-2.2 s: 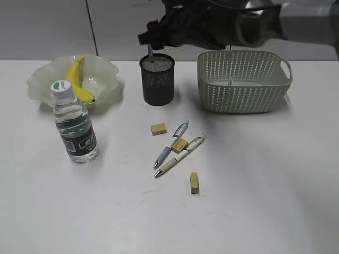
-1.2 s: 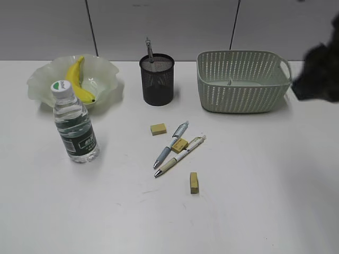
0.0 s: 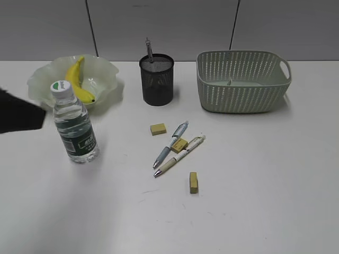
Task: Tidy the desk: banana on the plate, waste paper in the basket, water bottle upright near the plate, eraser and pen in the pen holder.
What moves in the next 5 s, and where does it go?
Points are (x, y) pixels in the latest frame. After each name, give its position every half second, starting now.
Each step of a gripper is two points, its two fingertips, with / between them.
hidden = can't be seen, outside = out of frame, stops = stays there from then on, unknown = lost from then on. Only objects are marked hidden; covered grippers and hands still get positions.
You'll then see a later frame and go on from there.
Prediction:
blue and white pen: (171, 144) (171, 144) (171, 144) (171, 144) (171, 144) (167, 124) (160, 84) (154, 44) (149, 27) (149, 32) (152, 41)
beige and white pen: (180, 156) (180, 156) (180, 156) (180, 156) (180, 156) (181, 157) (183, 159) (185, 160) stops
yellow eraser: (158, 129) (158, 129) (158, 129) hidden hidden hidden hidden hidden (147, 126) stops
robot's left gripper: (12, 110)/(34, 118) (131, 108)/(150, 116) (150, 133)/(167, 141) (153, 145)/(170, 153) (152, 144)/(168, 153) (159, 154)/(162, 155) (164, 117)/(167, 118) (159, 30)/(163, 30) (150, 49)/(153, 48) (150, 55)/(153, 55) (156, 46)/(159, 46)

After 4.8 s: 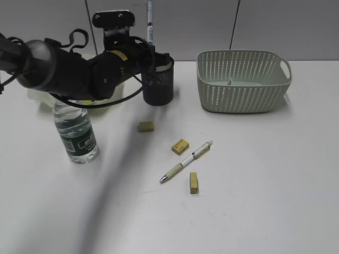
blue and white pen: (150, 31) (154, 51) (158, 71) stops
beige and white pen: (186, 161) (186, 161) (186, 161) (186, 161) (186, 161) (186, 161) (186, 161) (186, 161) (186, 161) (186, 161) (187, 129)
grey pen: (153, 68) hidden hidden (150, 75) stops
robot's left gripper: (151, 51)/(154, 51) (158, 61)/(161, 61) (151, 51)/(170, 53) outside outside/(33, 5) outside outside stops
robot's right gripper: outside outside outside outside outside outside outside (216, 107)/(234, 109) (172, 146)/(200, 157) (164, 155)/(184, 166) (162, 165)/(180, 176)

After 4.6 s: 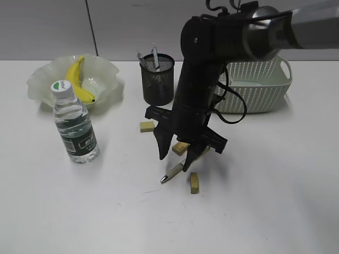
beige and white pen: (186, 161) (187, 124) (188, 87) (189, 50) (152, 25) (146, 31) (153, 44) (159, 48) (163, 66) stops
yellow eraser: (181, 147) (178, 146) (176, 146) stops
robot's right gripper: (163, 157)/(184, 168) (162, 168)/(179, 178) (173, 157)/(177, 160) (187, 58)/(192, 59) (144, 23)/(148, 23) (146, 49)/(150, 48) (153, 58)/(156, 57) (160, 63)/(164, 62) (154, 63)/(168, 61) (175, 44)/(191, 39) (227, 45)/(244, 36)

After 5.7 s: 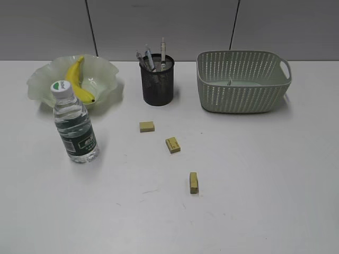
robot's left gripper: outside outside outside (85, 62)/(101, 71) (140, 59)/(157, 75) (145, 85)/(156, 103) (144, 108)/(153, 124) (141, 113)/(150, 129) (143, 121)/(146, 126) (161, 92)/(165, 98) (175, 33)/(179, 40)

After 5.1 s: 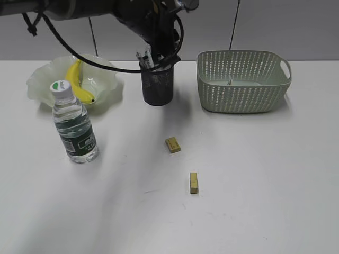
robot's left gripper: (171, 38)/(175, 45) (161, 46)/(165, 52) (158, 41)/(165, 52) (156, 24)/(163, 36) outside (38, 17)/(53, 27) outside outside stops
robot's right gripper: outside outside outside outside outside outside outside outside (304, 121)/(322, 107) (187, 108)/(208, 97) (183, 169)/(205, 162)

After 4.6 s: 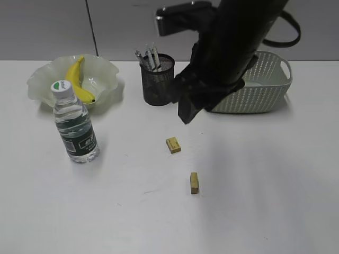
robot's right gripper: (186, 116)/(207, 106) (182, 172)/(204, 165) (182, 189)/(200, 183) (192, 169)/(198, 166) (146, 39)/(152, 38) (153, 44)/(158, 43) (145, 63)/(161, 58) (165, 37)/(188, 31) (252, 30)/(280, 15) outside outside

